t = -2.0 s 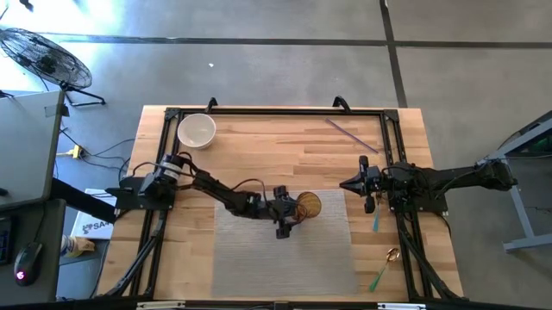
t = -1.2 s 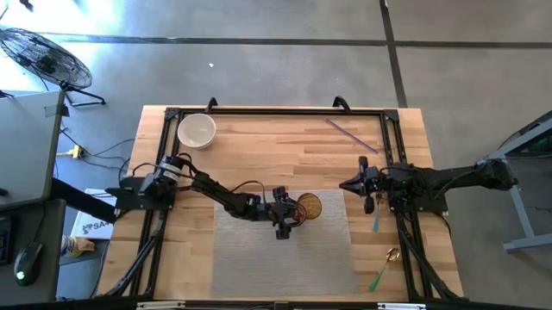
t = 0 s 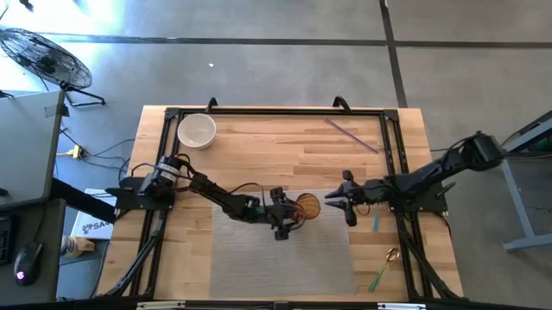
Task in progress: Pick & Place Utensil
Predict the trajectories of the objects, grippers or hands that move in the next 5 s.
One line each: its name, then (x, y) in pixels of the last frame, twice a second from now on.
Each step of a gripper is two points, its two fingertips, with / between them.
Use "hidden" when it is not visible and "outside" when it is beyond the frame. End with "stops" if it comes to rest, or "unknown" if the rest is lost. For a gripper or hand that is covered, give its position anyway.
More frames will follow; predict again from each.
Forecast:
robot's right gripper: (324, 202)/(324, 197) (317, 207)/(317, 198) (316, 208)/(316, 198) (316, 208)/(316, 198) (316, 208)/(316, 198) (318, 213)/(318, 203) (317, 215)/(317, 205) (319, 214)/(318, 204) stops

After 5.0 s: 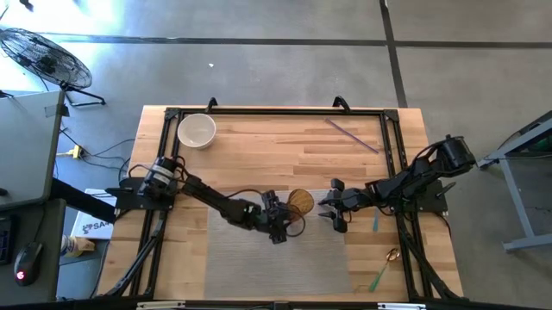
amber glass cup: (299, 204) (294, 206) (290, 205) (291, 203) (291, 203) (291, 204) (293, 206) (299, 205) (310, 202) (328, 200) (335, 200)
robot's left gripper: (286, 208)/(289, 224) (278, 206)/(281, 223) (258, 199)/(262, 215) (256, 197)/(261, 214) (257, 204)/(260, 220) (259, 210)/(262, 226) (264, 211)/(267, 227) (264, 210)/(267, 227) (264, 213)/(266, 229) (268, 212)/(270, 228) (268, 211)/(271, 226)
robot's right gripper: (321, 213)/(321, 203) (321, 213)/(321, 203) (319, 209)/(319, 199) (315, 209)/(315, 199) (305, 212)/(307, 195) (298, 218)/(299, 196) (292, 221)/(291, 200) (290, 221)/(289, 201) (309, 211)/(310, 191) (328, 209)/(330, 191) (329, 213)/(330, 194)

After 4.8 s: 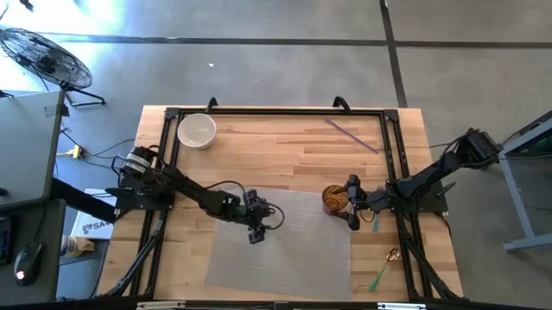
robot's left gripper: (268, 210)/(271, 226) (270, 211)/(273, 227) (268, 206)/(273, 222) (263, 201)/(270, 216) (258, 204)/(262, 220) (257, 207)/(263, 221) (260, 196)/(264, 213) (257, 183)/(261, 199) (257, 185)/(260, 202) (257, 194)/(259, 211) (259, 199)/(261, 216)
robot's right gripper: (329, 212)/(330, 194) (330, 214)/(331, 193) (341, 220)/(341, 199) (359, 216)/(363, 195) (360, 227)/(366, 209) (362, 210)/(371, 195) (358, 182)/(369, 167) (346, 138)/(361, 128) (337, 134)/(350, 125) (336, 133)/(344, 128) (338, 132)/(342, 129)

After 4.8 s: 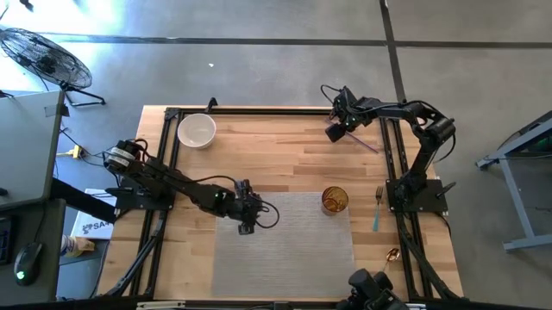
purple straw: (352, 136) (349, 139) (346, 143) (331, 144) (330, 161) (327, 187) (329, 193) (323, 196) stops
robot's left gripper: (259, 198)/(260, 215) (259, 200)/(261, 217) (259, 201)/(261, 218) (260, 201)/(261, 218) (260, 201)/(261, 218) (260, 201)/(262, 218) (262, 202)/(263, 219) (262, 202)/(263, 219) (262, 202)/(263, 219) (262, 202)/(263, 219) (273, 203)/(276, 220)
robot's right gripper: (337, 132)/(343, 129) (339, 131)/(341, 130) (336, 132)/(336, 132) (322, 133)/(322, 133) (324, 150)/(324, 150) (318, 185)/(318, 185) (325, 189)/(325, 186) (330, 181)/(331, 173) (332, 216)/(332, 208) (336, 266)/(333, 257) (334, 265)/(331, 256)

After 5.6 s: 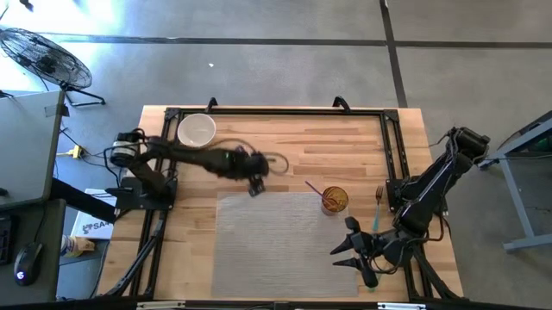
white bowl: (197, 131) (197, 131) (197, 131) (197, 131) (196, 131) (195, 131) (198, 139) (212, 164) (227, 195) (245, 229) (277, 244)
robot's left gripper: (253, 163)/(260, 178) (208, 127)/(218, 140) (202, 134)/(213, 144) (205, 137)/(215, 147) (203, 143)/(210, 151) (205, 146)/(207, 149) (209, 154)/(210, 154) (217, 180)/(217, 181) (219, 218)/(219, 218) (231, 248)/(231, 248) (262, 257)/(261, 258)
robot's right gripper: (334, 264)/(331, 255) (339, 273)/(335, 264) stops

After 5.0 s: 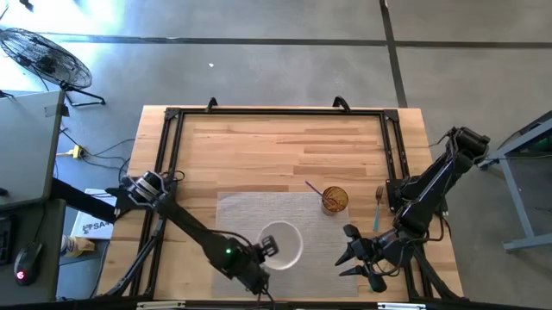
robot's left gripper: (264, 256)/(263, 256) (267, 250)/(267, 251) (271, 252)/(270, 252) (273, 250)/(270, 253) (270, 242)/(262, 253) (248, 231)/(243, 244) (241, 221)/(238, 234) (239, 224)/(236, 237) stops
robot's right gripper: (340, 275)/(336, 267) (340, 275)/(336, 267) (340, 275)/(336, 267) (340, 275)/(336, 267) (340, 275)/(336, 267) (340, 275)/(336, 267) (338, 272)/(334, 263) (327, 261)/(324, 252) (326, 273)/(329, 270) (353, 280)/(360, 279) (355, 287)/(360, 286)

